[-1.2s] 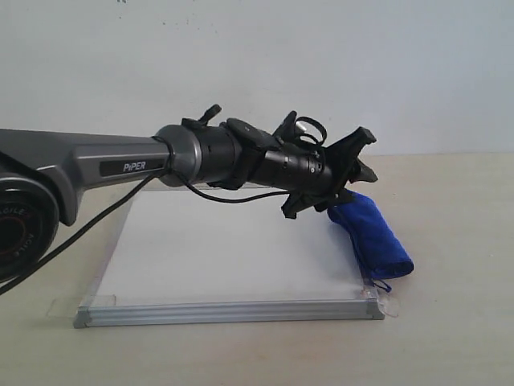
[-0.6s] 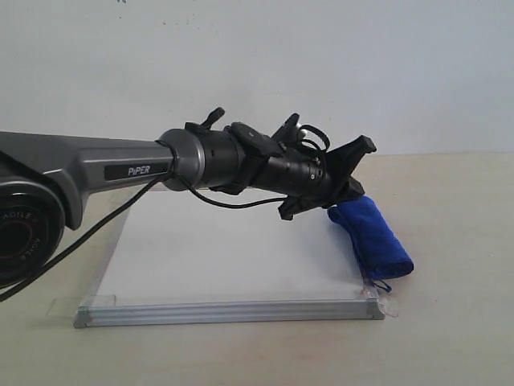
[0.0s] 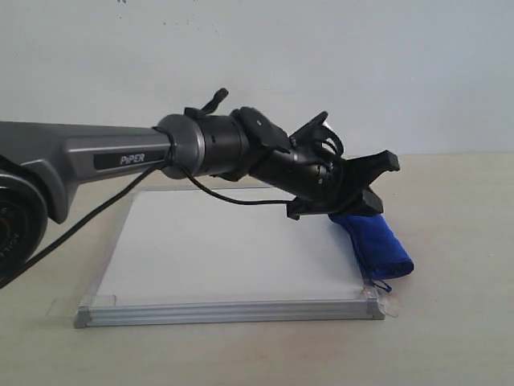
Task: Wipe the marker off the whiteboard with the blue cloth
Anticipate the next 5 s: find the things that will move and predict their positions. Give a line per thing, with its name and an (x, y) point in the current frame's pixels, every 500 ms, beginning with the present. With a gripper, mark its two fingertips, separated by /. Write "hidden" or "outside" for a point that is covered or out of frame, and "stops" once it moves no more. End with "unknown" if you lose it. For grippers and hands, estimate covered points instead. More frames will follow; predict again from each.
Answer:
robot's left gripper: (384, 207)/(387, 206) (372, 143)/(376, 142) (184, 23)/(188, 22) outside outside outside outside outside outside stops

